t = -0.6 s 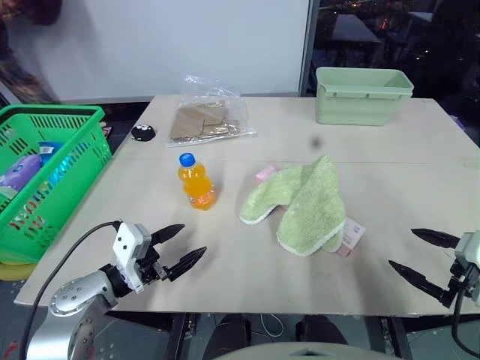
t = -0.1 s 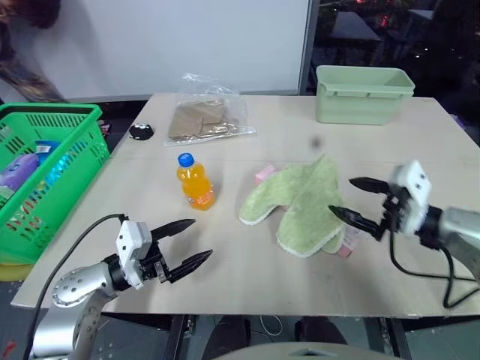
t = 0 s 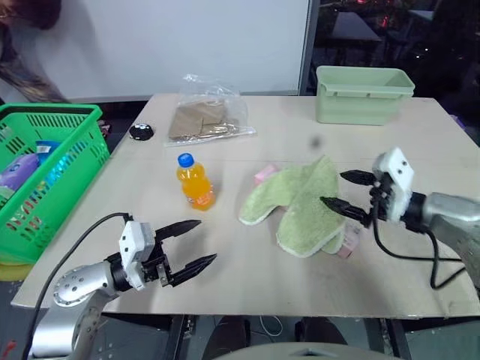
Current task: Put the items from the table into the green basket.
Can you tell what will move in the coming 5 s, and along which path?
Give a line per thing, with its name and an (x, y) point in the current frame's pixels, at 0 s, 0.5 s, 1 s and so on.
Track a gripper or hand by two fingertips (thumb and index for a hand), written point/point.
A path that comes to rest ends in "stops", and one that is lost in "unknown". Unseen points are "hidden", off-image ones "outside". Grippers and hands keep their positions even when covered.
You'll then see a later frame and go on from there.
light green towel: (300, 206) (344, 204) (387, 202) (422, 201) (410, 194) (398, 188) (384, 182) (383, 181) (399, 188) (441, 214) (443, 219)
long pink box: (308, 211) (306, 210) (304, 210) (301, 209) (291, 208) (281, 206) (269, 207) (250, 143) (186, 56) (15, 56) hidden
orange soda bottle with blue cap: (196, 182) (193, 184) (189, 185) (185, 187) (171, 191) (156, 195) (142, 201) (142, 202) (157, 198) (196, 179) (210, 174)
left gripper: (202, 221)/(217, 254) (219, 212)/(234, 247) (236, 202)/(250, 239) (253, 191)/(265, 231) (263, 191)/(267, 222) (272, 191)/(269, 213) (270, 195)/(264, 213) (248, 138)/(251, 153) (184, 62)/(199, 74) (24, 69)/(39, 84) outside
right gripper: (340, 174)/(319, 197) (378, 187)/(365, 208) (415, 200)/(411, 219) (450, 205)/(455, 227) (423, 212)/(415, 237) (395, 218)/(375, 248) (382, 217)/(358, 249) (356, 190)/(332, 224) (311, 153)/(288, 189) (261, 126)/(240, 162) (244, 134)/(227, 175)

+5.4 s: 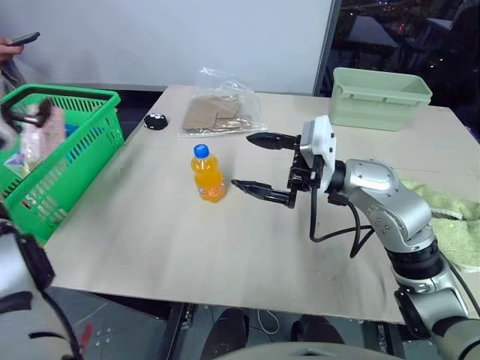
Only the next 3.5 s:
light green towel: (443, 219) (445, 216) (446, 218) (435, 208) (437, 208) (439, 217) (442, 216) (443, 214)
long pink box: (42, 141) (39, 164) (41, 165) (29, 173) (27, 170) (39, 164) (34, 173) (30, 178)
orange soda bottle with blue cap: (208, 175) (200, 178) (203, 174) (195, 179) (139, 122) (3, 150) (29, 208) (26, 210)
left gripper: (49, 101)/(42, 122) (139, 173)/(164, 192) (179, 170)/(201, 187) (197, 172)/(215, 187) (143, 115)/(165, 123) (7, 116)/(12, 137) (86, 117)/(89, 145) (187, 132)/(217, 148)
right gripper: (246, 137)/(230, 181) (265, 139)/(248, 178) (268, 140)/(251, 179) (285, 165)/(271, 203) (267, 146)/(251, 185) (220, 123)/(203, 172) (265, 138)/(247, 176) (313, 146)/(289, 173)
human hand: (11, 41)/(24, 47) (1, 56)/(12, 61) (3, 56)/(16, 59) outside outside (12, 47)/(25, 52) (14, 51)/(27, 55) (9, 55)/(21, 58)

